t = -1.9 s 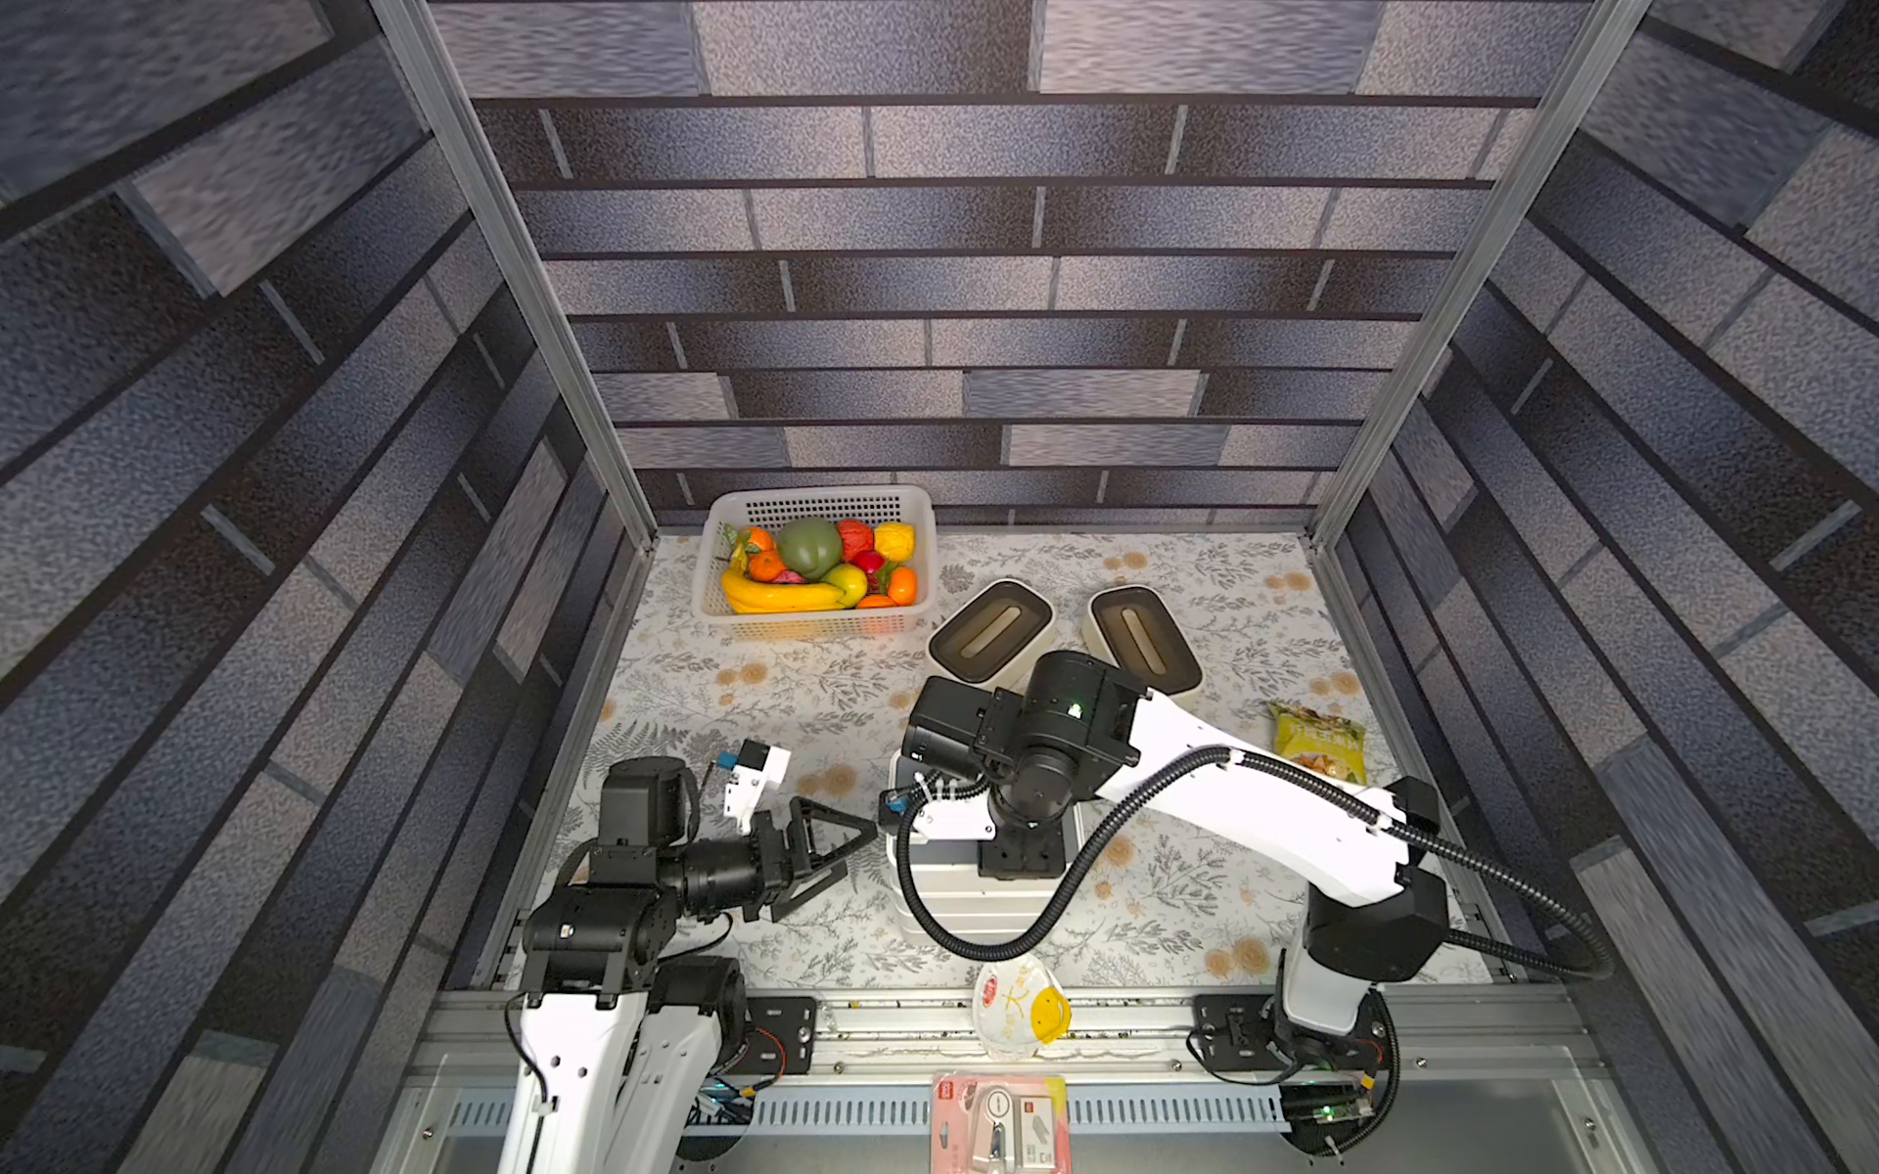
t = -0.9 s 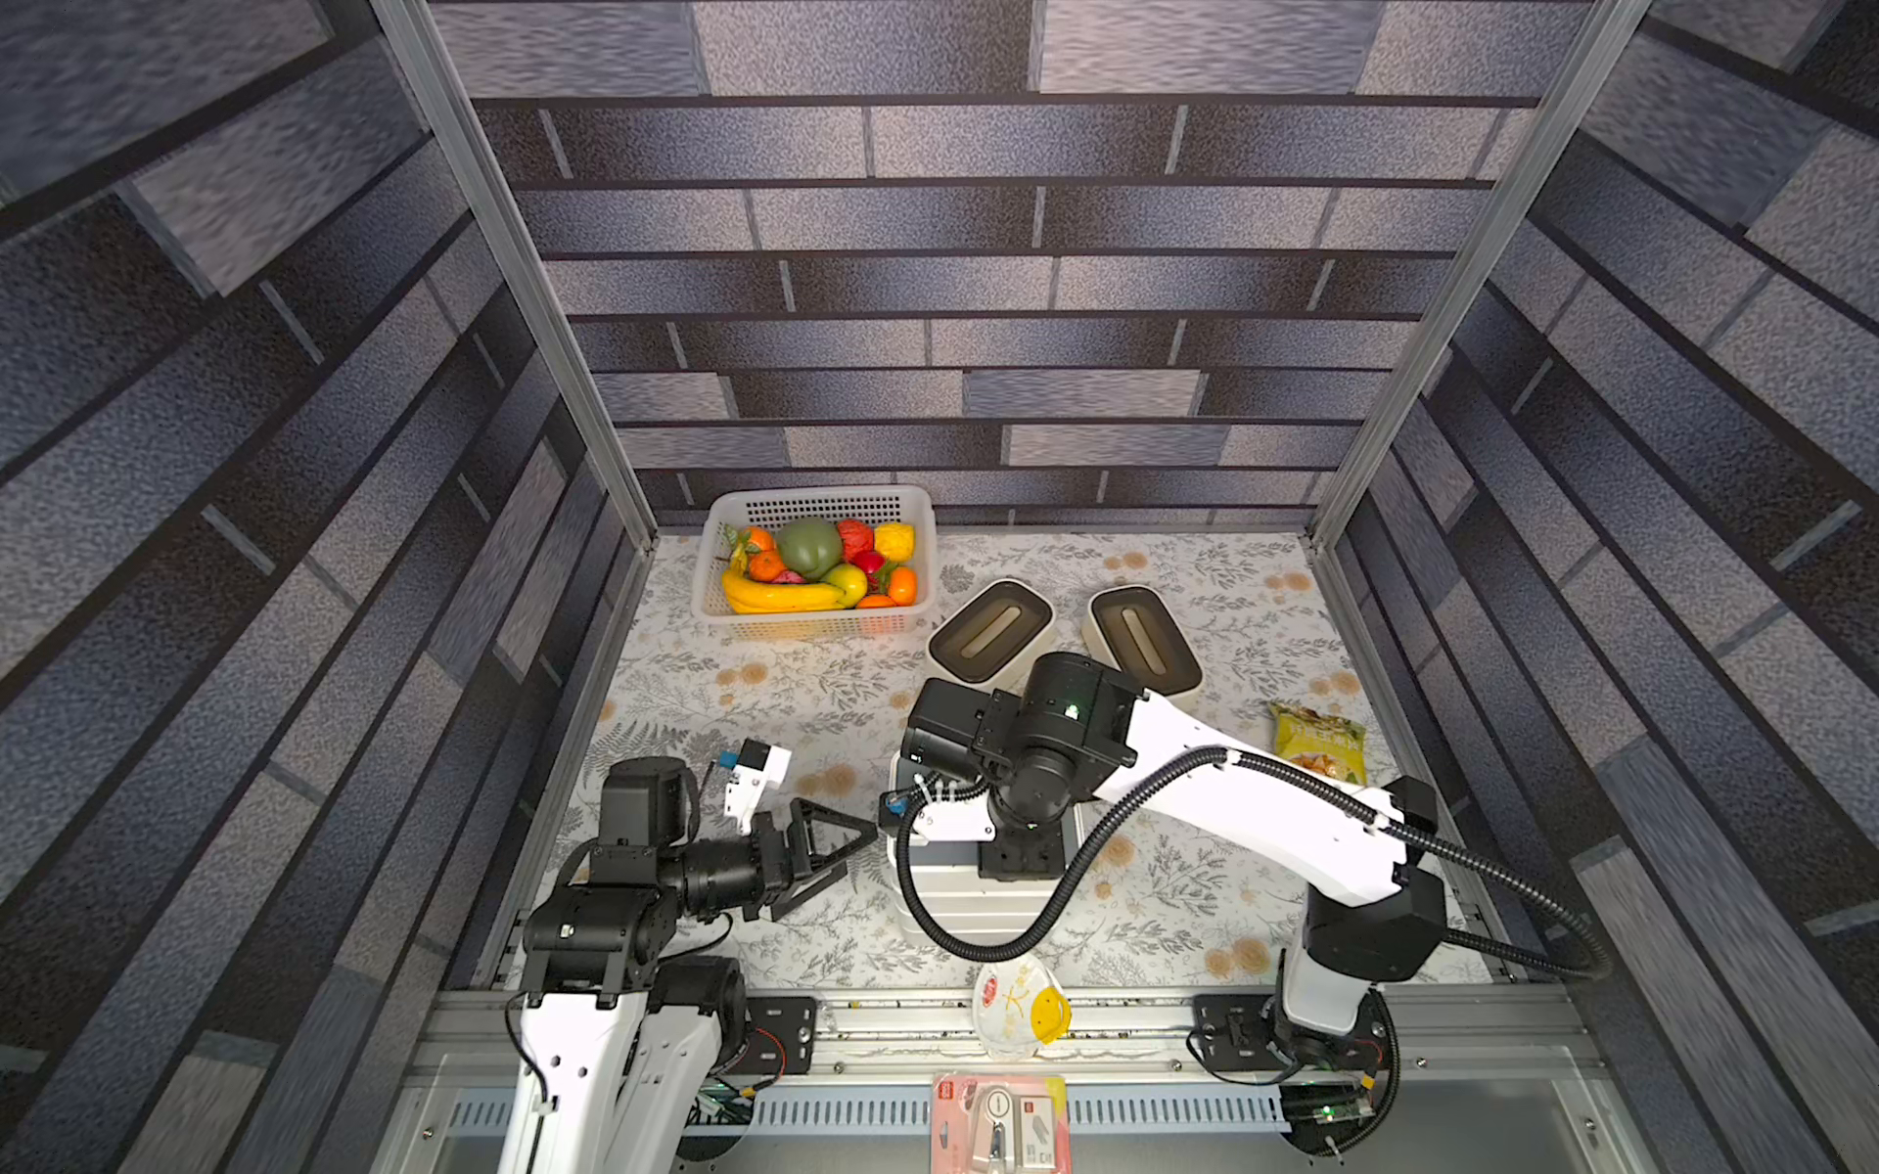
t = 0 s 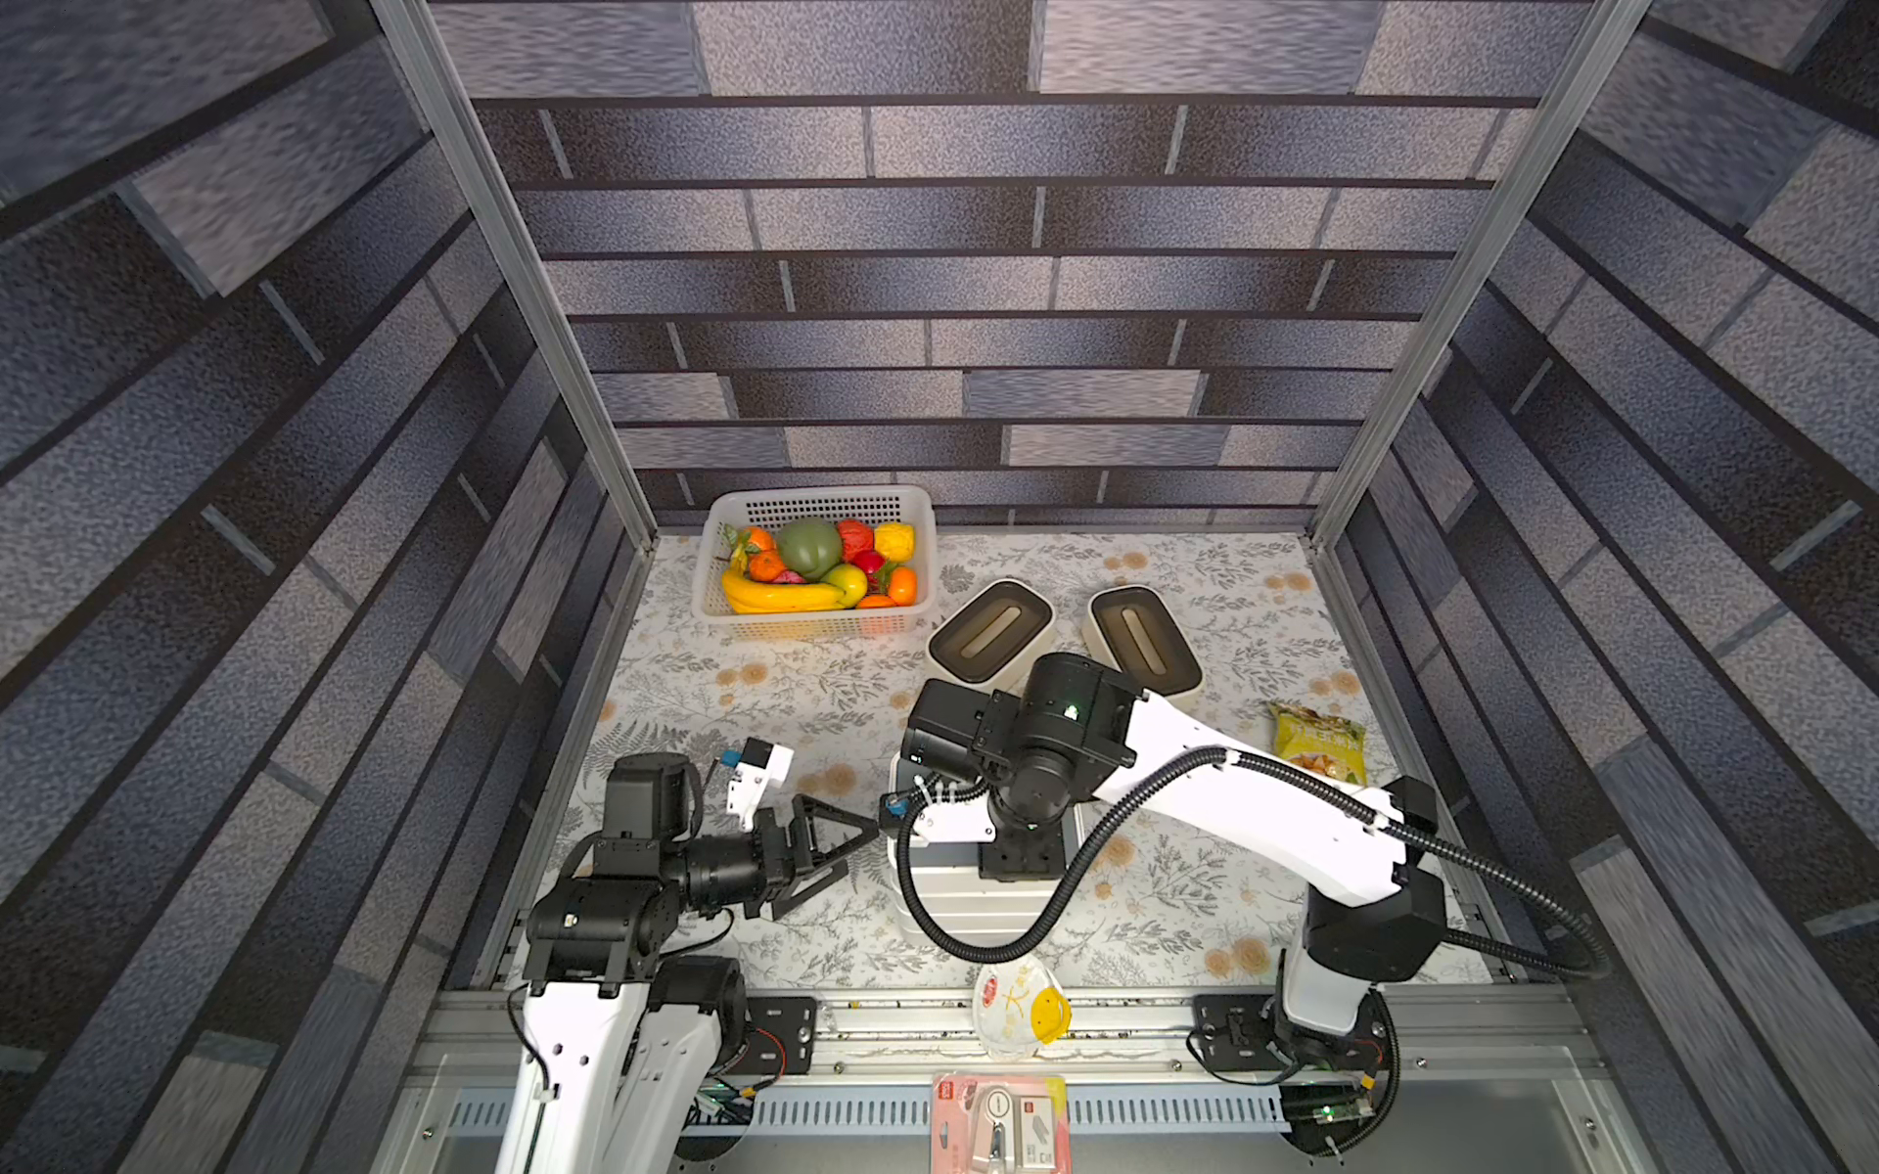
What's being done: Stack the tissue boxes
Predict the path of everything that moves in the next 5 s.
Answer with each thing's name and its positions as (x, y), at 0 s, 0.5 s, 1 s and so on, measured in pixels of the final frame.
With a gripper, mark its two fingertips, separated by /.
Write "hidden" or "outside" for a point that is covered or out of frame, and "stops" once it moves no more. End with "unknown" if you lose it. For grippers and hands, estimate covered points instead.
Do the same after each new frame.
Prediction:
robot's left gripper: (848, 867)/(877, 831) (848, 866)/(877, 831) (848, 866)/(877, 831) (848, 867)/(877, 831) (848, 858)/(878, 822) (845, 824)/(878, 793) (819, 695)/(868, 667) (830, 654)/(885, 630) (860, 659)/(907, 641) (861, 674)/(911, 660) (875, 672)/(924, 658)
robot's right gripper: (1006, 876)/(1003, 829) (1007, 881)/(1003, 829) (1007, 886)/(1002, 832) (1006, 889)/(1002, 834) (1003, 885)/(998, 825) (1005, 876)/(1001, 812) (1099, 645)/(1155, 591) (1143, 609)/(1203, 601) (1135, 633)/(1182, 627) (1129, 658)/(1172, 649) (1122, 653)/(1161, 643)

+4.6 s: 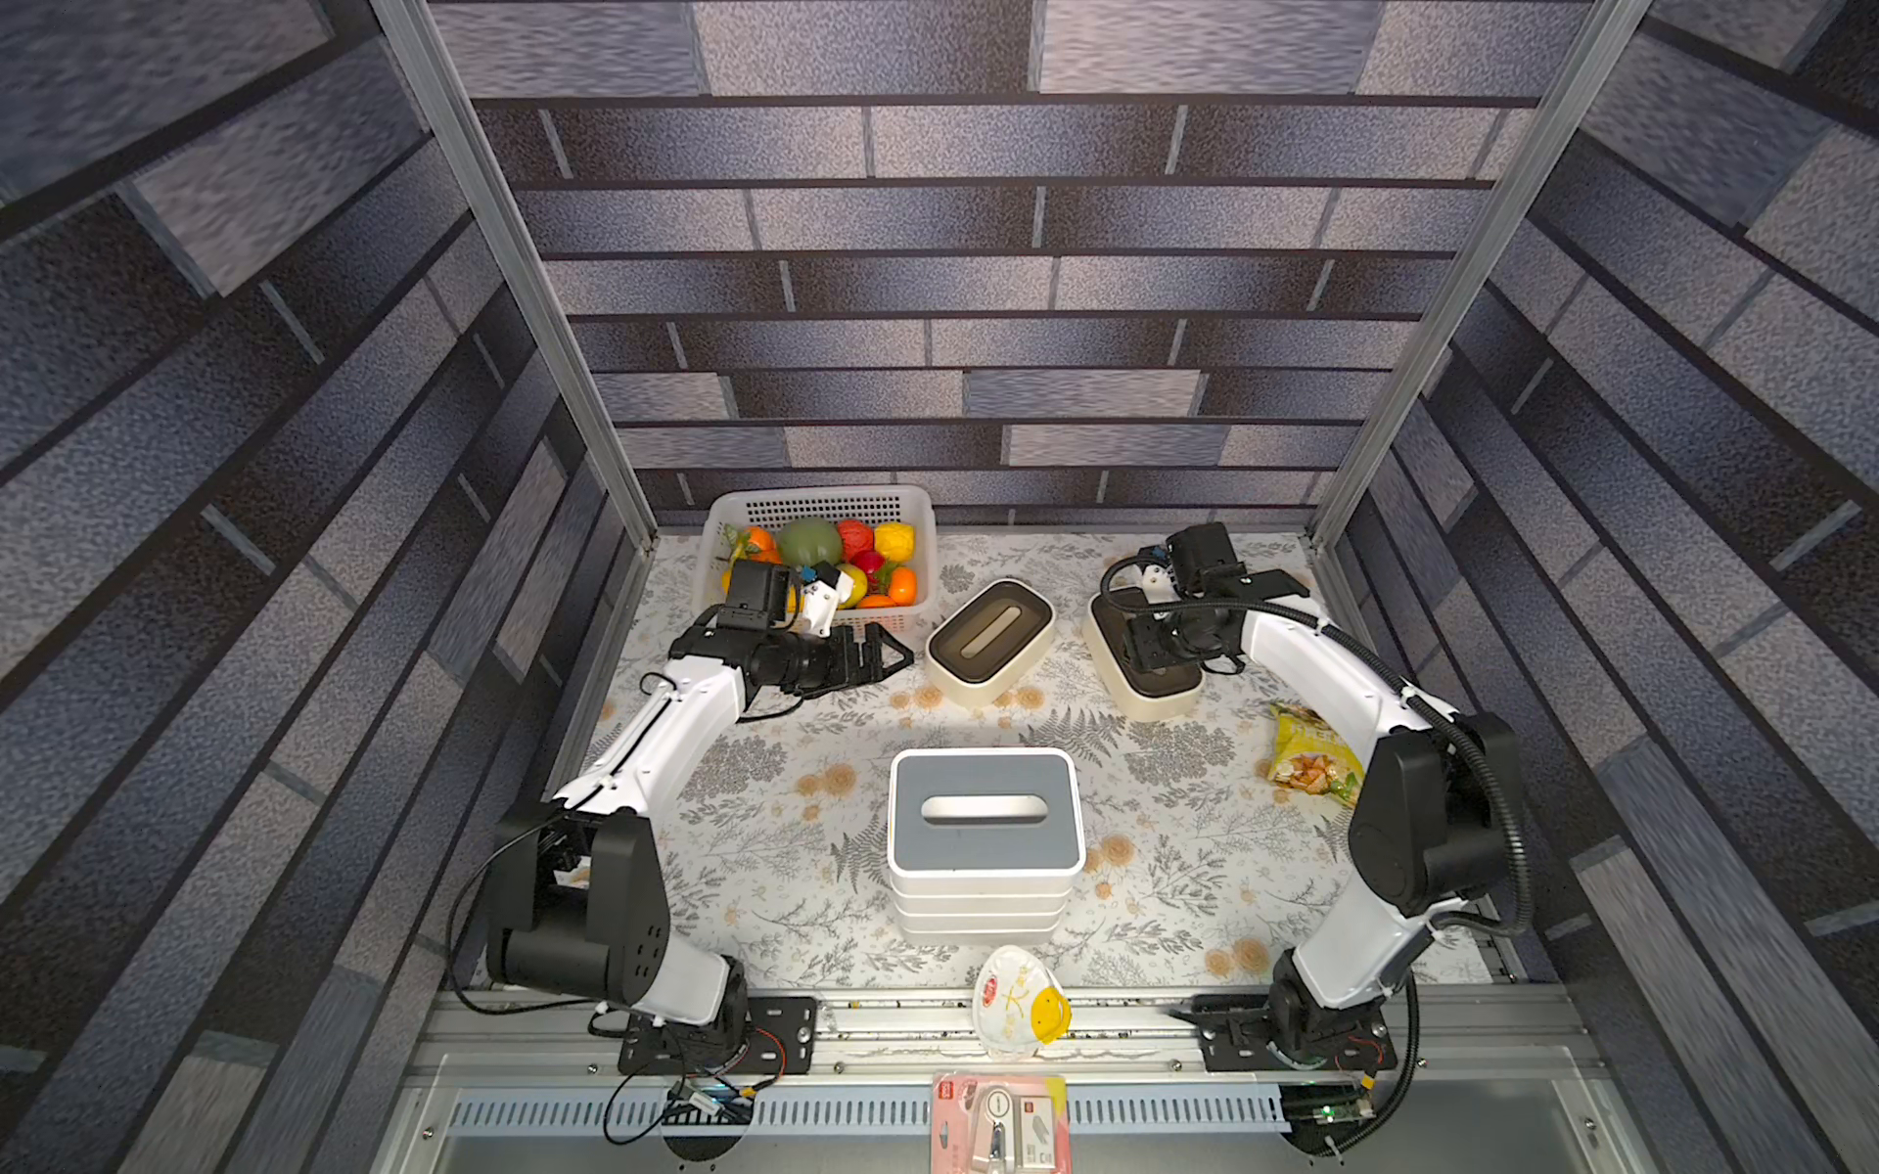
robot's left gripper: (860, 671)/(910, 657) (880, 675)/(929, 661) (881, 677)/(930, 662) (882, 681)/(931, 665) (885, 685)/(933, 669) (885, 686)/(933, 670) (890, 688)/(939, 673) (870, 676)/(918, 659) (860, 669)/(908, 651) (842, 650)/(892, 635) (813, 650)/(862, 626)

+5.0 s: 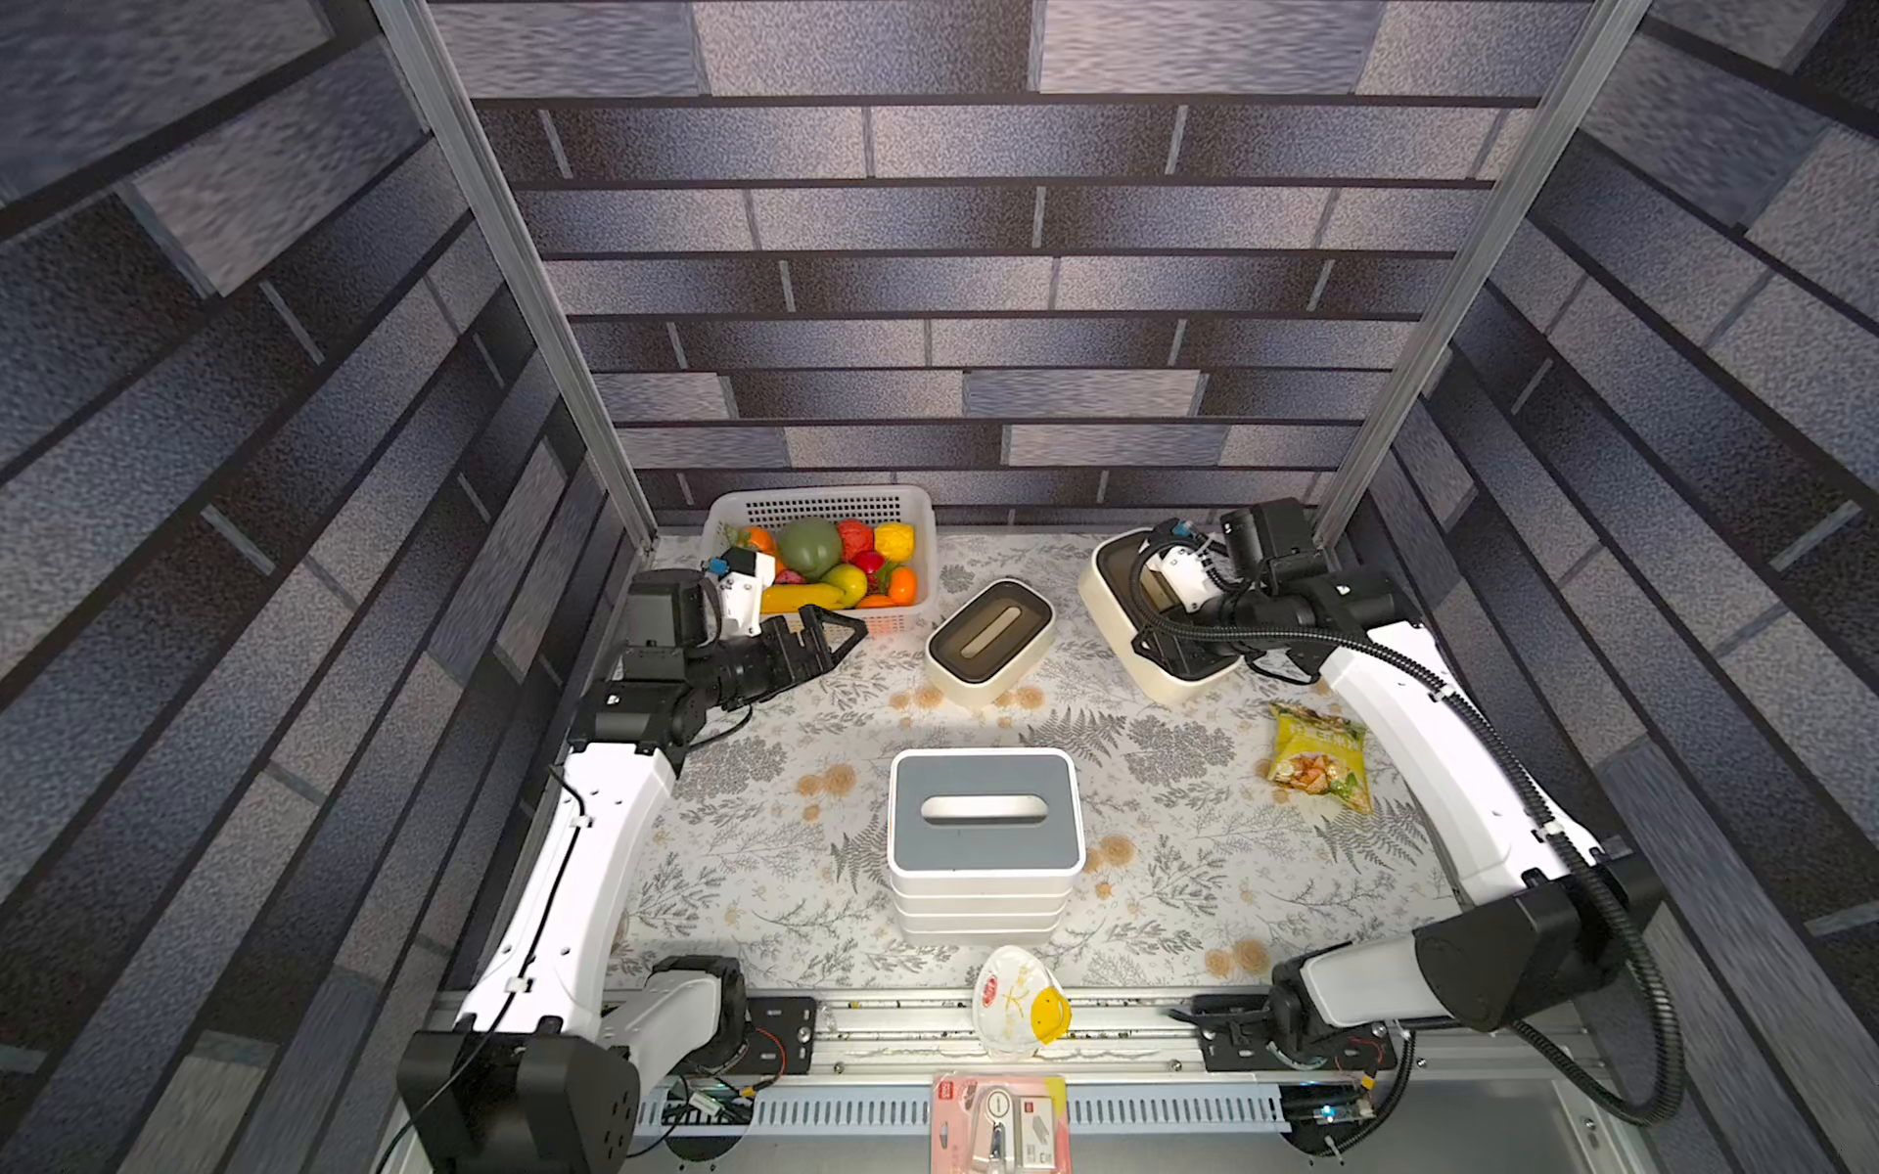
cream tissue box with brown lid: (1160, 619) (1145, 613) (1124, 599) (1080, 593) (1066, 631) (1047, 639) (1028, 653) (1017, 679) (1008, 708) (1000, 737) (995, 751)
robot's left gripper: (814, 653)/(863, 628) (830, 695)/(869, 666) (841, 703)/(875, 678) (839, 740)/(874, 714) (839, 757)/(873, 735) (836, 753)/(870, 745) (821, 728)/(865, 748) (832, 730)/(870, 773) (834, 744)/(870, 797) (833, 763)/(868, 825) (833, 771)/(867, 837)
robot's right gripper: (1137, 645)/(1167, 631) (1125, 646)/(1153, 628) (1114, 635)/(1141, 613) (1085, 642)/(1107, 612) (1085, 686)/(1102, 648) (1069, 693)/(1082, 652) (1058, 711)/(1067, 669) (1059, 745)/(1063, 699) (1055, 772)/(1055, 723) (1050, 801)/(1048, 750) (1040, 812)/(1038, 760)

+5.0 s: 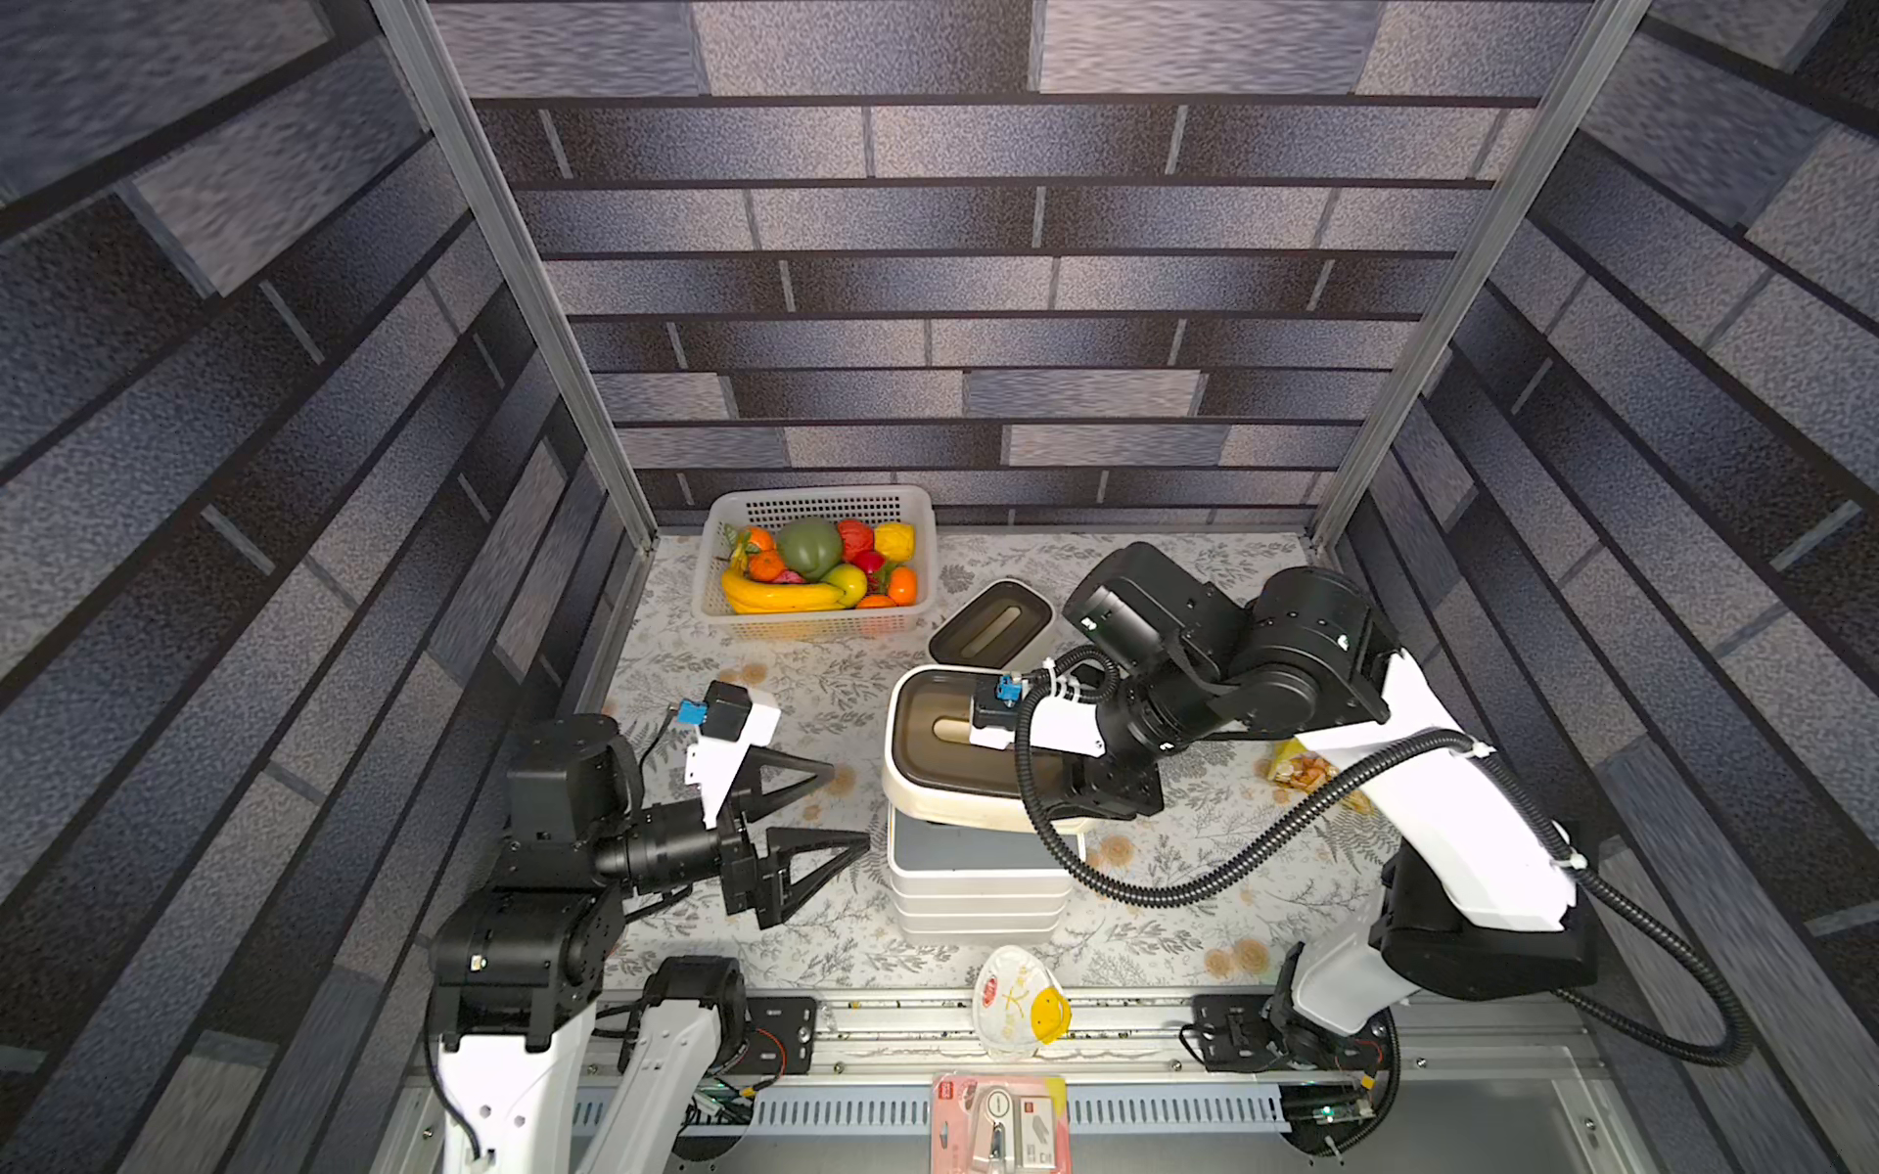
cream tissue box with brown lid: (995, 751) (995, 769) (998, 778) (996, 782) (995, 788) stops
robot's right gripper: (1040, 812)/(1038, 760) (1039, 829)/(1035, 777) (1040, 837)/(1036, 786) (1040, 841)/(1035, 789) (1038, 846)/(1033, 795) (1033, 849)/(1028, 798) stops

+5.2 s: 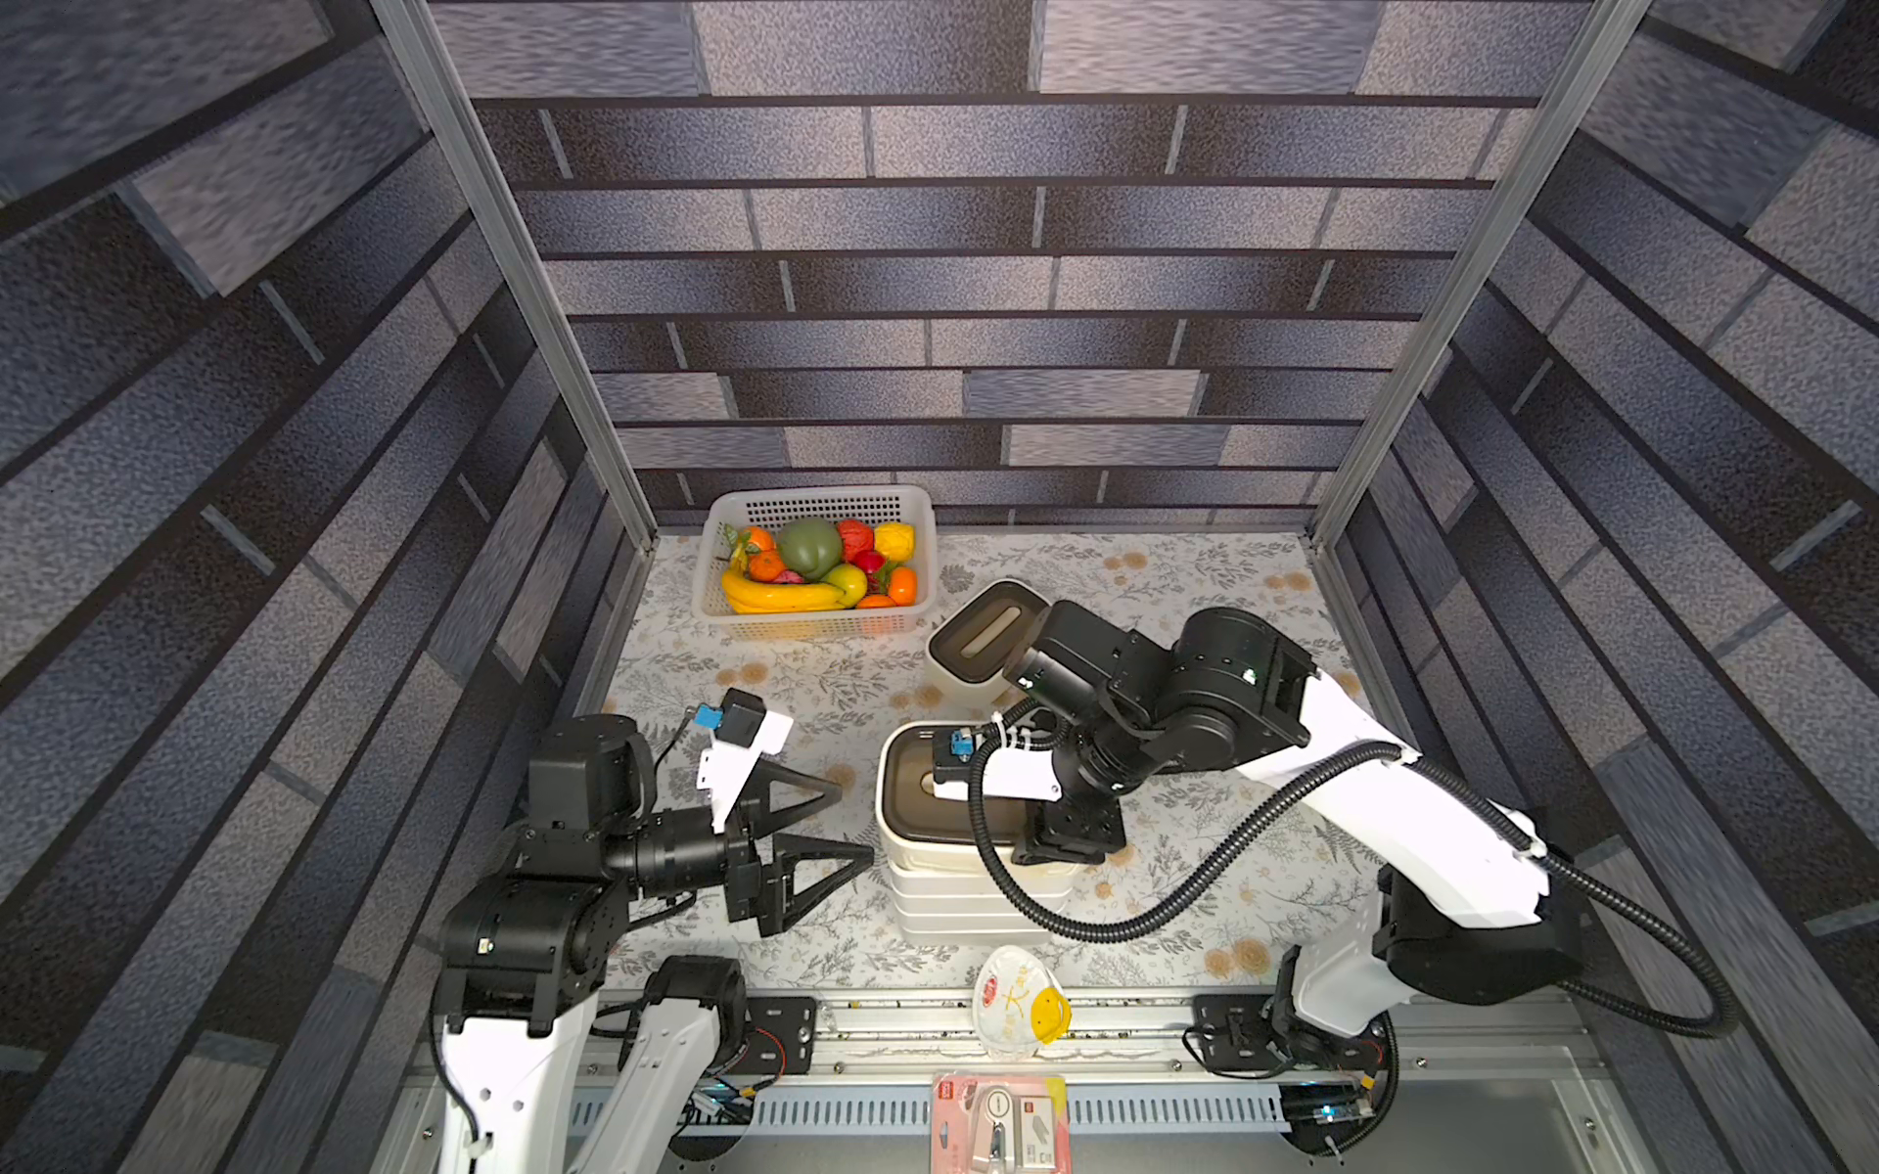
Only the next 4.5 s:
robot's left gripper: (842, 792)/(871, 853) (843, 793)/(872, 855) (843, 786)/(873, 846) (808, 646)/(864, 640) (808, 676)/(868, 641) (804, 673)/(863, 638) (805, 689)/(864, 655) stops
robot's right gripper: (1018, 861)/(1013, 797) (1017, 860)/(1012, 795) (1016, 845)/(1011, 768) (1062, 621)/(1114, 573) (1057, 608)/(1104, 587) (1029, 614)/(1069, 606) (1028, 606)/(1069, 621) stops

